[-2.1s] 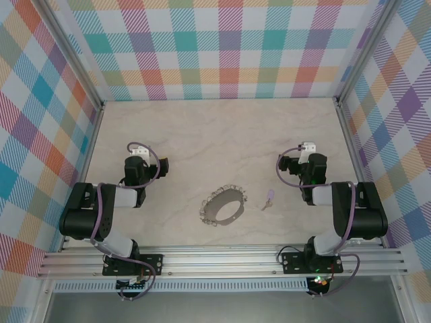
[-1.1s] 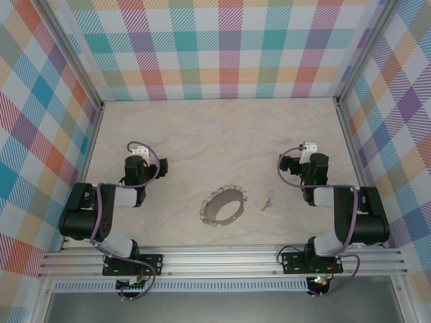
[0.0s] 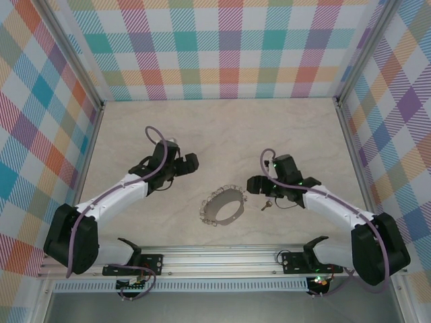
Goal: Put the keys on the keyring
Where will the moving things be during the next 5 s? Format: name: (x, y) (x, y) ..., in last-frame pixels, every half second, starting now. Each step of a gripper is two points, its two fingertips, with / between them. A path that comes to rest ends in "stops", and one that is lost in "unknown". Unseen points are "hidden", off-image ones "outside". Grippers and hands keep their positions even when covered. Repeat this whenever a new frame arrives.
metal plate with keyrings: (224, 205) (224, 205) (224, 205) (224, 205) (221, 203) (217, 200) (213, 196) (213, 196) (211, 195) (208, 191) (206, 189)
robot's left gripper: (172, 166)/(193, 160) (190, 185)/(210, 178) (188, 186)/(209, 179) (173, 162)/(194, 153) (169, 162)/(190, 153) (169, 162)/(190, 153) (174, 171)/(194, 162) (199, 185)/(219, 178) (206, 192)/(226, 186) (203, 188)/(223, 183) (202, 170)/(222, 167)
robot's right gripper: (249, 185)/(263, 187) (242, 204)/(253, 205) (232, 198)/(241, 198) (221, 208)/(230, 207) (218, 206)/(227, 205) (198, 190)/(207, 188) (212, 186)/(222, 185) (235, 187)/(247, 187) (241, 185)/(255, 186) (237, 186)/(252, 187) (230, 191)/(242, 192)

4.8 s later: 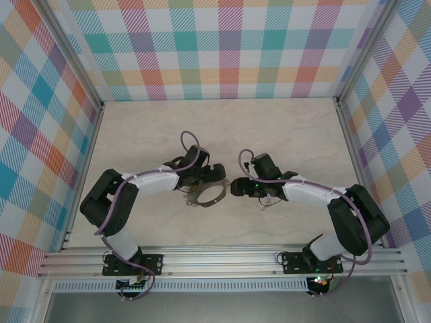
robot's left gripper: (200, 177)/(220, 173) (203, 167)/(223, 163) (199, 159)/(219, 155) (197, 160)/(218, 156) (196, 169)/(213, 171) (215, 185)/(223, 188) (222, 184)/(228, 187) stops
robot's right gripper: (232, 190)/(245, 190) (228, 192)/(238, 193) (223, 189)/(232, 189) (219, 184)/(228, 185) (232, 171)/(246, 172) (243, 182)/(259, 185) stops

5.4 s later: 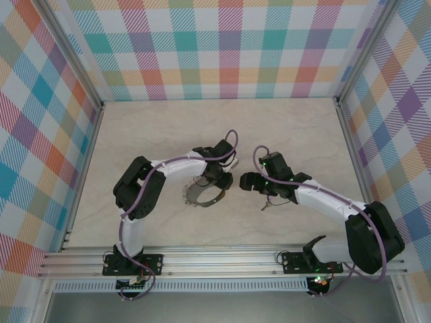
metal plate with keyrings: (206, 189) (206, 189) (206, 189) (206, 189) (208, 187) (225, 168) (236, 155) (236, 150) (236, 146) stops
robot's left gripper: (223, 183)/(227, 186) (225, 183)/(229, 186) (226, 184)/(228, 185) (224, 185)/(228, 187) (226, 184)/(226, 185) (233, 154)/(233, 155) (228, 135)/(228, 135) (235, 129)/(235, 129) stops
robot's right gripper: (243, 183)/(260, 186) (243, 184)/(259, 187) (243, 184)/(259, 187) (243, 184)/(259, 187) (242, 182)/(262, 186) (247, 150)/(264, 156) (242, 136)/(246, 137) (239, 131)/(241, 132) (240, 128)/(241, 129) (239, 127)/(240, 128) (237, 131)/(238, 132)

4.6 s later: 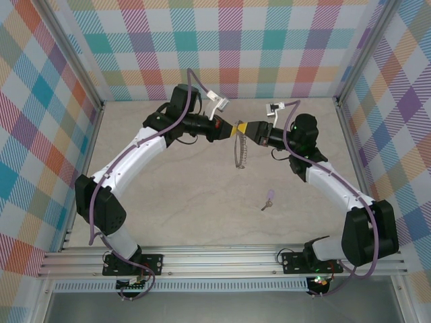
metal plate with keyrings: (240, 145) (236, 143) (235, 143) (236, 137) (235, 138) (233, 139) (232, 145) (230, 151) (231, 149) (233, 143) (234, 144)
robot's left gripper: (235, 130)/(235, 130) (236, 128)/(236, 128) (236, 128)/(236, 128) (236, 127)/(236, 128) (233, 126)/(237, 129) (230, 123)/(238, 127) (223, 115)/(232, 119) (225, 120)/(230, 121) (227, 123)/(231, 125) (228, 125)/(231, 127) (229, 127)/(232, 128)

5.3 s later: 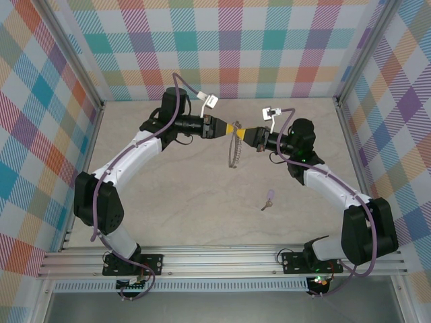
metal plate with keyrings: (235, 145) (232, 147) (232, 148) (231, 148) (229, 147) (229, 150) (230, 153) (231, 153) (232, 153) (231, 156) (230, 158)
robot's left gripper: (230, 128)/(233, 129) (233, 131)/(235, 131) (233, 134)/(233, 134) (226, 132)/(226, 132) (229, 126)/(229, 126) (232, 134)/(232, 134) stops
robot's right gripper: (237, 132)/(237, 132) (237, 132)/(237, 132) (239, 132)/(241, 131) (252, 122)/(266, 129) (251, 128)/(263, 131) (246, 128)/(250, 127) (240, 131)/(242, 129) (239, 132)/(241, 130) (240, 131)/(242, 129) (237, 135)/(238, 133) (237, 134)/(239, 131)

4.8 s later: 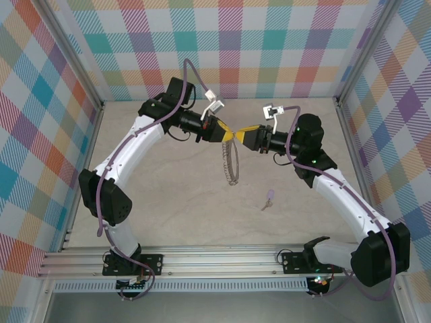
metal plate with keyrings: (230, 159) (229, 158) (229, 153) (233, 144) (234, 135) (233, 129) (231, 122) (234, 115) stops
robot's left gripper: (232, 136)/(232, 136) (232, 136)/(232, 136) (231, 136)/(231, 136) (228, 124)/(230, 127) (208, 99)/(224, 106) (206, 81)/(224, 87) (210, 87)/(225, 89) (215, 88)/(221, 89) (225, 87)/(230, 89) (229, 92)/(234, 93) (232, 90)/(236, 91)
robot's right gripper: (237, 134)/(239, 132) (235, 136)/(237, 134) (234, 135)/(234, 135) (236, 129)/(236, 129) (243, 118)/(243, 118) (243, 107)/(243, 106) (238, 103)/(238, 103) (241, 91)/(241, 91) stops

